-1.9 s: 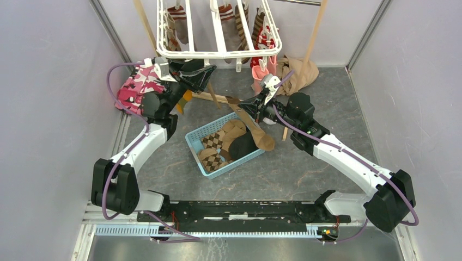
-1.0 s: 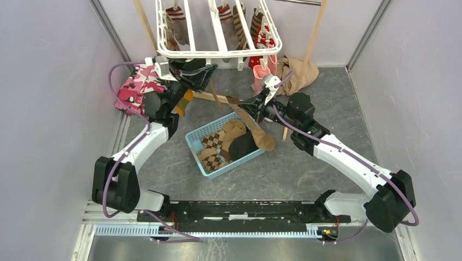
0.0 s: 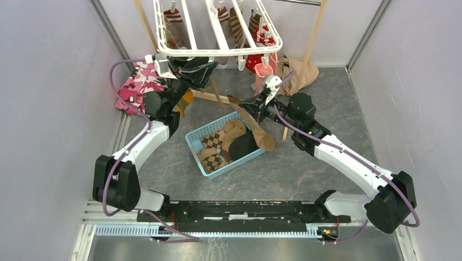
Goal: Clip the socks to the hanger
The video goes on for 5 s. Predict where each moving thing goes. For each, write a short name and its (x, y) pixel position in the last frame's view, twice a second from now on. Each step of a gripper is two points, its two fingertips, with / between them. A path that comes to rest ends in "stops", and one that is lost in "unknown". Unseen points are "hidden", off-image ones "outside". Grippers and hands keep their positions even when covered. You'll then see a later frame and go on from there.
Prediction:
brown sock: (252, 124) (247, 120) (242, 116) (235, 115) (233, 115) (232, 115) (234, 114) (235, 113) (234, 112) (226, 109) (217, 106)
robot's right gripper: (239, 102)/(239, 102) (239, 102)/(239, 102) (238, 101)/(238, 101) (225, 92)/(225, 92) (226, 92)/(226, 92) (227, 91)/(227, 91) (230, 90)/(230, 90) (231, 89)/(231, 89) (231, 89)/(231, 89) (222, 91)/(222, 91) (215, 84)/(215, 84)

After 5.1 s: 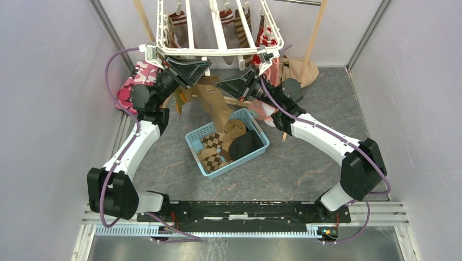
robot's left gripper: (210, 60)/(210, 61) (209, 59)/(210, 60) (209, 58)/(210, 60) (209, 58)/(210, 60) (209, 58)/(210, 60) (210, 58)/(210, 60) (209, 58)/(209, 60) (210, 58)/(210, 60) (211, 57)/(210, 60) (211, 55)/(210, 62) (200, 58)/(207, 62)
robot's right gripper: (215, 83)/(215, 83) (216, 81)/(216, 81) (216, 83)/(216, 83) (216, 82)/(216, 82) (215, 80)/(215, 80) (215, 79)/(215, 79) (217, 77)/(217, 77) stops

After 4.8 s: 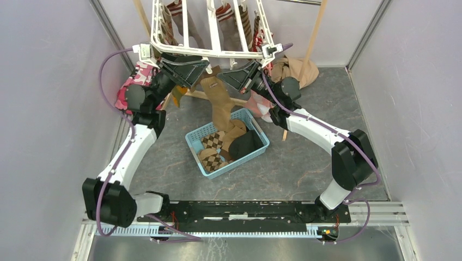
brown sock: (219, 99) (224, 101) (221, 100) (219, 98) (224, 99) (229, 99) (233, 99) (231, 98) stops
robot's left gripper: (204, 55)/(208, 60) (197, 68)/(206, 67) (197, 79)/(208, 78) (197, 95)/(206, 104) (175, 109)/(194, 116) (161, 122)/(180, 117) (147, 98)/(167, 91) (135, 91)/(158, 83) stops
robot's right gripper: (218, 74)/(218, 74) (218, 80)/(220, 79) (226, 86)/(236, 77) (254, 106)/(271, 90) (292, 108)/(316, 101) (313, 102)/(336, 105) (333, 72)/(357, 80) (324, 69)/(351, 76) (337, 61)/(366, 71) (340, 61)/(368, 74) (338, 63)/(364, 76)

